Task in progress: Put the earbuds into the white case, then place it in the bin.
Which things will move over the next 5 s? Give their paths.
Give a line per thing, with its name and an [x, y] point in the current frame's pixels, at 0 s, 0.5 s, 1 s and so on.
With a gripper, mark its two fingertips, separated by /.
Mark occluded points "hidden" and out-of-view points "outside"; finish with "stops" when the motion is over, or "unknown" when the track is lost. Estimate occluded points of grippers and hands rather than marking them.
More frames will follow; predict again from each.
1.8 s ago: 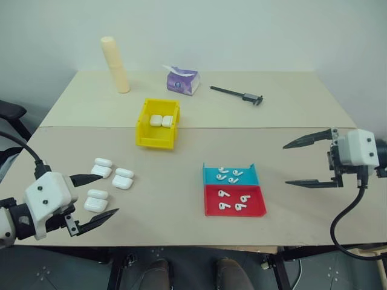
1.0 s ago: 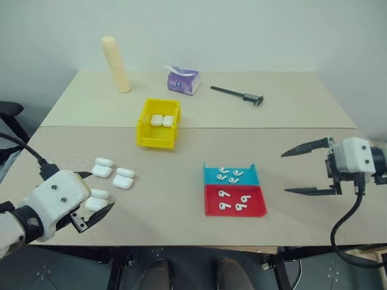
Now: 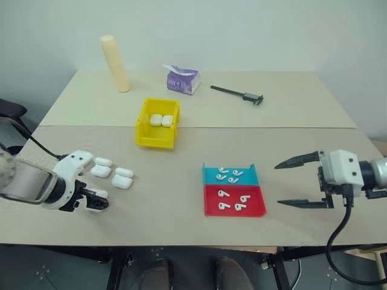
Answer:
white earbud charging case: [96, 201] [96, 201] [99, 200] [104, 198] [127, 181] [162, 167] [178, 176] [181, 186] [181, 189] stops
left gripper: [86, 185]/[109, 205] [86, 195]/[112, 206] [88, 197]/[115, 206] [93, 198]/[116, 204] [116, 181]/[137, 190] [152, 162]/[173, 177] [170, 168]/[190, 187] [173, 178]/[193, 197] [174, 180]/[193, 200] [175, 182]/[193, 202] [174, 183]/[193, 203]
right gripper: [274, 168]/[277, 202] [276, 167]/[279, 201] [276, 168]/[279, 202] [276, 168]/[278, 202] [278, 162]/[280, 195] [268, 171]/[275, 204] [254, 185]/[260, 212] [245, 191]/[249, 213] [240, 195]/[244, 213] [238, 199]/[241, 212] [237, 200]/[240, 212]

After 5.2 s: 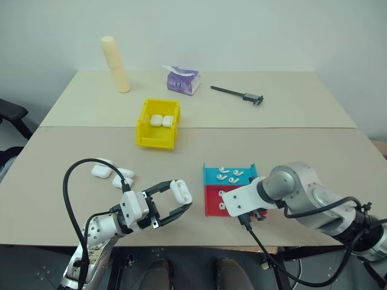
white earbud charging case: [181, 192] [181, 193] [180, 190] [189, 173] [194, 174] [193, 172] [190, 174] [186, 175] [173, 183] [171, 196] [171, 197]
white earbud: hidden hidden hidden [223, 123] [212, 145] [196, 159] [192, 162] [189, 167] [176, 176] [172, 189] [173, 190]
left gripper: [174, 183]/[192, 203] [175, 183]/[192, 204] [173, 181]/[191, 201] [180, 163]/[203, 189] [185, 162]/[207, 193] [184, 161]/[207, 191] [182, 163]/[203, 191] [178, 164]/[198, 192] [167, 173]/[184, 196] [165, 186]/[181, 209] [165, 187]/[182, 210]
right gripper: [237, 201]/[240, 211] [237, 204]/[239, 210] [236, 193]/[238, 200] [220, 116]/[217, 128] [207, 138]/[206, 152] [191, 153]/[192, 167] [197, 149]/[198, 168] [204, 145]/[207, 169] [221, 138]/[225, 161] [232, 161]/[241, 175] [230, 166]/[241, 178]

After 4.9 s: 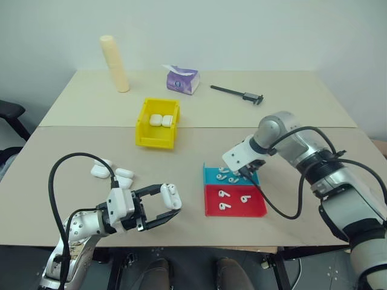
white earbud charging case: [171, 197] [172, 196] [173, 197] [173, 197] [174, 198] [174, 198] [174, 198] [174, 198] [174, 194] [190, 171] [204, 157]
white earbud: [172, 190] [174, 189] [174, 190] [175, 190] [175, 191] [175, 191] [175, 191] [175, 191] [175, 187] [192, 163] [207, 149]
white earbud: [238, 173] hidden hidden hidden hidden hidden hidden hidden hidden [241, 112] [235, 135]
left gripper: [165, 187]/[181, 210] [167, 186]/[183, 209] [167, 187]/[183, 210] [168, 188]/[183, 210] [168, 188]/[183, 210] [168, 188]/[183, 211] [168, 188]/[183, 211] [168, 188]/[183, 211] [169, 184]/[184, 207] [182, 162]/[201, 186] [196, 148]/[216, 175]
right gripper: [230, 166]/[241, 178] [230, 167]/[240, 178] [231, 168]/[240, 177] [231, 168]/[239, 177] [233, 170]/[238, 176] [233, 170]/[238, 175] [233, 170]/[238, 175] [233, 170]/[238, 175] [232, 167]/[235, 173] [239, 116]/[237, 124] [236, 127]/[233, 137]

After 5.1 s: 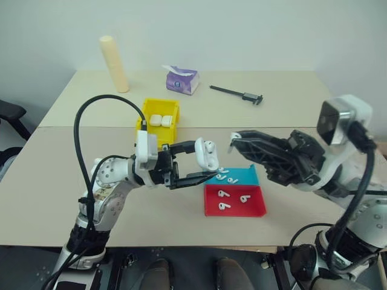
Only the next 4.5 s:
white earbud charging case: [207, 155] [206, 156] [206, 158] [206, 158] [209, 155] [214, 154] [220, 153] [220, 153] [175, 82] [159, 114]
white earbud: [234, 140] [218, 152] [212, 159] [212, 161] [215, 159] [219, 159] [222, 159] hidden hidden hidden
left gripper: [199, 146]/[218, 173] [198, 147]/[218, 173] [198, 149]/[218, 175] [198, 149]/[218, 175] [203, 146]/[221, 170] [208, 145]/[224, 169] [213, 144]/[228, 167] [215, 144]/[227, 167] [164, 79]/[185, 91] [152, 115]/[167, 119]
right gripper: [235, 133]/[232, 142] [217, 145]/[215, 154] [212, 153]/[209, 163] [214, 152]/[210, 167] [229, 134]/[228, 137] [219, 140]/[218, 144] [210, 147]/[209, 150] [216, 145]/[216, 148] [238, 129]/[238, 131] [238, 146]/[238, 149]

